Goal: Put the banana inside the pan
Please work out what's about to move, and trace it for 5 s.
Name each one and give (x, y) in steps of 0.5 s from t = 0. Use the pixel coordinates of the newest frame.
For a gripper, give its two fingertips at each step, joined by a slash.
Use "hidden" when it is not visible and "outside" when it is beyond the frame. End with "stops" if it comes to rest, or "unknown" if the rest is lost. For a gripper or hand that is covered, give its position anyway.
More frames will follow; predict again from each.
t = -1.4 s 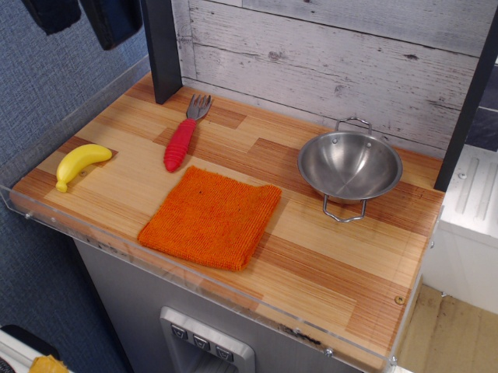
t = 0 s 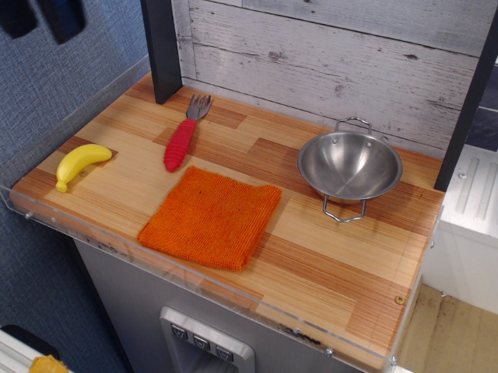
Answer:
yellow toy banana: (80, 162) (80, 162) (80, 162) (80, 162) (82, 163) (88, 164) (97, 157) (96, 136) (151, 110) (228, 97) (289, 131)
black robot gripper: (19, 34)/(68, 38) (28, 68)/(77, 74) (38, 102)/(86, 110) (48, 133)/(95, 142) (52, 151)/(92, 160) (63, 176)/(99, 185) (66, 168)/(95, 176) (65, 154)/(90, 158) (119, 130)/(143, 134) (194, 118)/(218, 123) (256, 148)/(280, 153)

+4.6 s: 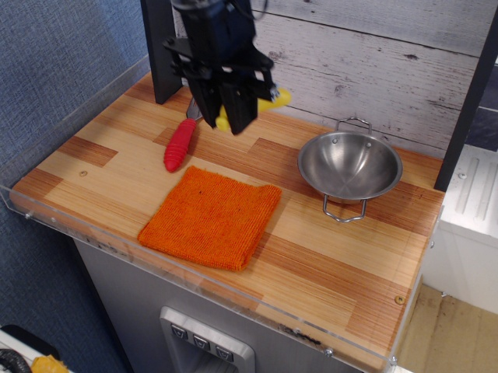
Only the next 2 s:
yellow toy banana: (251, 106) (299, 131) (331, 141) (343, 158) (355, 176)
black robot gripper: (216, 127)/(240, 131) (265, 148)/(289, 154) (298, 148)/(320, 157) (310, 148)/(336, 160) (323, 148)/(351, 163)

